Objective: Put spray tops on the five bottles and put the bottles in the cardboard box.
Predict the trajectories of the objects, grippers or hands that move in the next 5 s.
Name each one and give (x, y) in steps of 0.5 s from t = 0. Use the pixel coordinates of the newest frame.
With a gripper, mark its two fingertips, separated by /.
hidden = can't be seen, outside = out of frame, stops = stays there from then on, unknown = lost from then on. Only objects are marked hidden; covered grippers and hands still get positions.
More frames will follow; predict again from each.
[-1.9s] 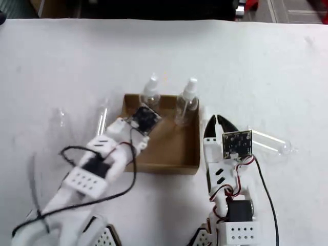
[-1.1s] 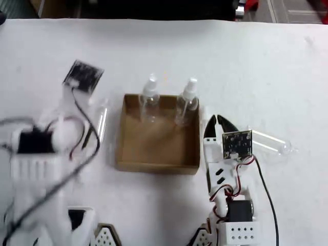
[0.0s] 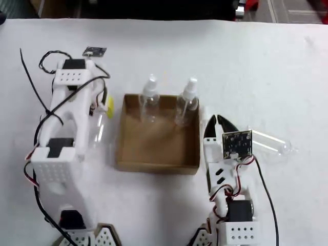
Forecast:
clear plastic bottle: (99, 125) (98, 125) (99, 125) (101, 122) (105, 113) (113, 107) (131, 117) (137, 124) (136, 131) (135, 140) (134, 146)
left gripper: (84, 110)/(110, 115) (85, 110)/(111, 115) (87, 113)/(113, 119) (90, 112)/(117, 120) (94, 105)/(122, 115) (101, 101)/(130, 112) (119, 111)/(146, 120) (126, 119)/(151, 126) (126, 127)/(150, 134) (125, 139)/(149, 145) (119, 144)/(145, 149)

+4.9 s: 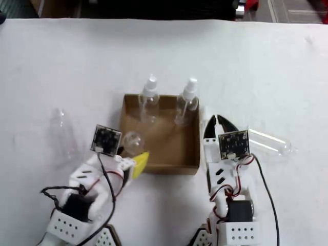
left gripper: (123, 147)/(149, 152) (102, 132)/(131, 136) (56, 125)/(88, 127) (24, 125)/(58, 127) (17, 140)/(51, 141) (18, 154)/(52, 153) (19, 159)/(53, 158) (20, 164)/(55, 163) (53, 154)/(86, 162) (63, 155)/(95, 166) (71, 158)/(101, 172)

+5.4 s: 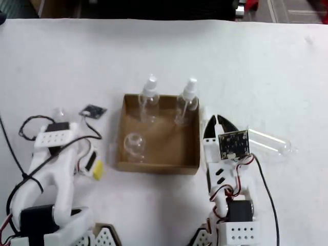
white spray top: (80, 170) (66, 171) (56, 170) (40, 164) hidden (37, 165) (37, 165) (39, 163) stops
clear plastic bottle: (64, 136) hidden (58, 134) (55, 133) (55, 133) (55, 133) (55, 133) (59, 133) stops
left gripper: (68, 167)/(98, 180) (45, 163)/(76, 167) (39, 169)/(69, 169) (23, 170)/(53, 165) (23, 182)/(52, 175) (3, 182)/(26, 170) (22, 173)/(38, 157) (40, 177)/(52, 161) (41, 175)/(52, 160) (41, 173)/(52, 159) (41, 174)/(50, 161)

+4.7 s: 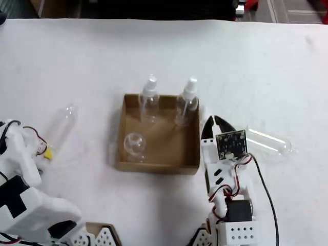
white spray top: (42, 162) (39, 163) (19, 142) (15, 108) (39, 88) (72, 89) (106, 90) (119, 94) (126, 99) (131, 105) (133, 111)
left gripper: (42, 172)/(52, 158) (40, 176)/(48, 163) (20, 159)/(32, 152) (12, 117)/(29, 108) (33, 93)/(54, 90) (65, 86)/(87, 87) (98, 80)/(120, 84) (111, 83)/(132, 88) (120, 89)/(139, 95) (126, 96)/(144, 102) (127, 105)/(144, 111)

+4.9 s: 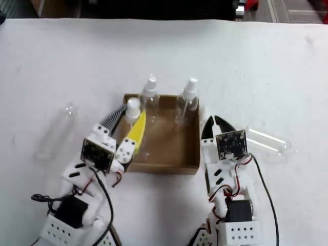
white spray top: (133, 111) (132, 114) (132, 117) (132, 124) (133, 133) stops
left gripper: (127, 104)/(145, 110) (127, 108)/(144, 113) (127, 111)/(143, 117) (126, 116)/(145, 122) (125, 121)/(147, 129) (110, 113)/(136, 122) (68, 118)/(85, 120) (48, 123)/(58, 122) (52, 123)/(59, 122) (56, 122)/(62, 121) (57, 122)/(63, 121)
right gripper: (212, 116)/(215, 115) (212, 116)/(215, 115) (212, 116)/(215, 115) (212, 116)/(215, 115) (212, 116)/(215, 115) (212, 116)/(215, 115) (218, 114)/(226, 114) (228, 113)/(240, 114) (231, 113)/(245, 114) (240, 110)/(255, 111) (256, 107)/(273, 109)

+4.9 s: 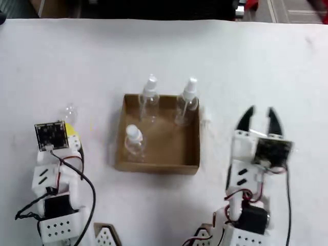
left gripper: (56, 122)/(63, 121) (58, 122)/(65, 121) (60, 122)/(66, 121) (60, 122)/(67, 121) (63, 120)/(69, 121) stops
right gripper: (254, 106)/(271, 107) (267, 114)/(282, 119) (280, 123)/(293, 131) (277, 140)/(291, 151) (278, 135)/(291, 154) (271, 135)/(287, 152) (263, 136)/(282, 150) (263, 136)/(281, 150) (262, 137)/(280, 150) (258, 135)/(277, 146) (250, 128)/(272, 137)

